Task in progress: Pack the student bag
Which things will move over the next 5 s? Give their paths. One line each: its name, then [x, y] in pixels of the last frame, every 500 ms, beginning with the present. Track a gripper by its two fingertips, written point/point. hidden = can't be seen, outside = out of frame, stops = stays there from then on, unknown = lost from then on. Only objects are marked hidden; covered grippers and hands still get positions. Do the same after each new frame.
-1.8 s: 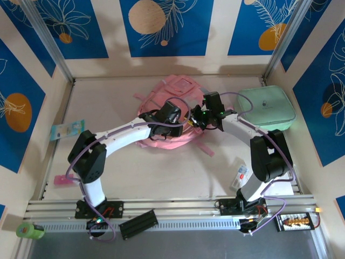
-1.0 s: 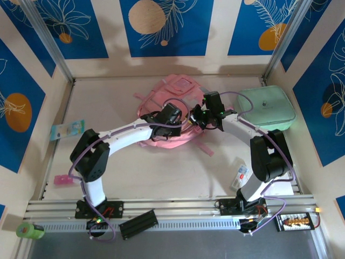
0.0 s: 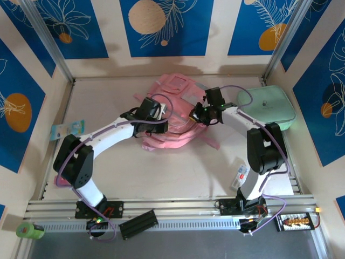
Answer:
pink backpack: [174, 111] [177, 110] [178, 110] [179, 110] [179, 110] [179, 110] [179, 110] [180, 111] [183, 114] [182, 115] [180, 113]
robot's left gripper: [167, 128]/[167, 128] [169, 134]/[172, 135] [171, 123]/[179, 125] [171, 126]/[176, 128] [174, 128]/[175, 128] [174, 126]/[174, 126] [170, 126]/[170, 126] [156, 122]/[156, 122] [172, 133]/[172, 133] [177, 131]/[178, 131] [175, 130]/[175, 130]
robot's right gripper: [191, 116]/[191, 117] [196, 110]/[198, 112] [196, 109]/[203, 115] [198, 110]/[204, 117] [197, 113]/[203, 119] [188, 116]/[194, 122] [188, 120]/[189, 121] [197, 119]/[198, 120] [208, 111]/[215, 120] [196, 121]/[201, 130] [196, 120]/[197, 121]

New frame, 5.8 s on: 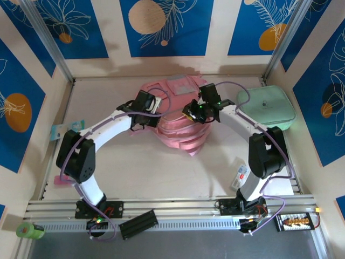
small clear stationery case: [240, 177] [240, 177] [240, 177] [240, 177] [232, 171] [226, 164] [224, 162] [222, 161] [220, 157] [218, 151] [218, 150]
robot's left gripper: [156, 120]/[156, 120] [135, 112]/[150, 114] [128, 112]/[147, 113] [130, 112]/[148, 114] [131, 113]/[149, 115] [132, 113]/[150, 115] [135, 114]/[152, 116] [148, 113]/[164, 120] [175, 110]/[184, 120] [181, 116]/[184, 122] [181, 119]/[182, 120]
robot's right gripper: [185, 113]/[188, 115] [207, 132]/[219, 141] [224, 162]/[237, 174] [234, 163]/[244, 176] [227, 161]/[239, 172] [219, 150]/[231, 160] [217, 161]/[229, 167] [219, 163]/[226, 166] [217, 152]/[223, 156] [214, 149]/[220, 154] [214, 148]/[220, 153]

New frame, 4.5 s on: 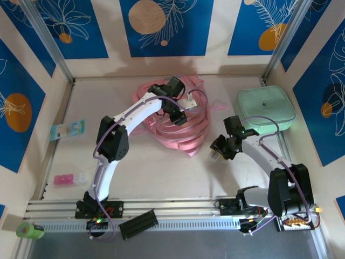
pink backpack: [174, 112] [174, 112] [177, 114] [180, 115] [180, 115] [179, 115] [177, 114] [176, 114] [177, 114] [177, 114] [180, 113]
small clear stationery case: [218, 151] [218, 150] [211, 133] [206, 124] hidden hidden hidden hidden hidden hidden hidden
robot's left gripper: [181, 116]/[184, 122] [181, 119]/[182, 120] [183, 112]/[183, 112] [189, 100]/[190, 100] [189, 98]/[190, 99] [190, 101]/[191, 101] [188, 101]/[188, 101] [174, 97]/[182, 99] [154, 113]/[161, 111] [161, 117]/[165, 116] [166, 117]/[166, 117]
robot's right gripper: [214, 149]/[220, 154] [214, 148]/[220, 153] [210, 139]/[216, 144] [196, 111]/[200, 116] [188, 107]/[193, 116] [190, 110]/[192, 113] [186, 108]/[188, 109] [212, 117]/[218, 124] [204, 120]/[215, 129] [195, 123]/[207, 131] [184, 122]/[195, 128]

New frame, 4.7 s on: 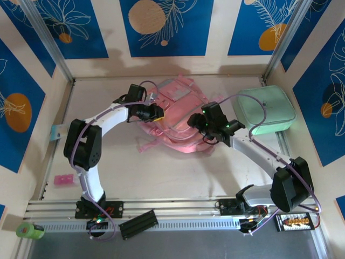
pink backpack: [177, 114] [182, 113] [183, 112] [184, 112] [184, 112] [184, 112] [184, 112] [183, 112] [179, 113] [165, 115] [165, 115]
robot's left gripper: [163, 118]/[165, 117] [168, 115]/[169, 114] [171, 112]/[171, 112] [171, 111]/[171, 111] [169, 112]/[170, 112] [168, 112]/[169, 112] [168, 112]/[169, 112] [168, 112]/[168, 112] [153, 111]/[158, 107] [138, 117]/[142, 111] [143, 116]/[143, 115]
robot's right gripper: [192, 122]/[204, 130] [176, 125]/[186, 128] [173, 125]/[179, 127] [176, 124]/[179, 125] [187, 131]/[188, 132] [186, 132]/[191, 133] [185, 131]/[189, 131] [192, 130]/[192, 130] [184, 127]/[185, 127] [153, 128]/[153, 128] [152, 128]/[152, 128]

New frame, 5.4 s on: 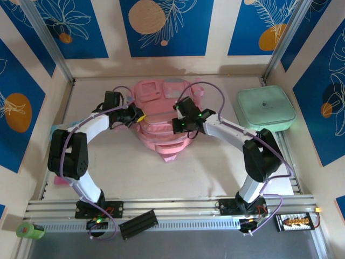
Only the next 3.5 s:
robot's left gripper: [144, 116]/[144, 116] [143, 116]/[143, 116] [142, 116]/[142, 116] [140, 118]/[141, 117] [126, 101]/[137, 99] [89, 132]/[108, 125] [96, 128]/[115, 127] [102, 127]/[121, 127]
robot's right gripper: [176, 126]/[177, 126] [191, 122]/[191, 122] [192, 117]/[193, 117] [196, 110]/[198, 109] [203, 102]/[220, 100] [221, 123]/[240, 124] [220, 124]/[238, 123] [215, 123]/[232, 120]

